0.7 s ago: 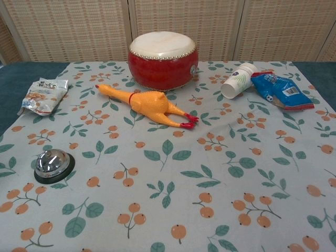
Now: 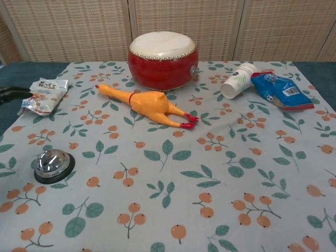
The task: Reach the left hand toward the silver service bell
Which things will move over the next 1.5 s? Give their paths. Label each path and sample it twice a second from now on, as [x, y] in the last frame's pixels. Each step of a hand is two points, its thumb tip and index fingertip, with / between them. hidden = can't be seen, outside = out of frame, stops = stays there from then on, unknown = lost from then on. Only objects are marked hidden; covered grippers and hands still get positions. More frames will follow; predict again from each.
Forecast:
left robot hand: [0, 123]/[32, 95] [33, 151]/[77, 125] [45, 170]/[85, 144] [21, 142]/[68, 114]

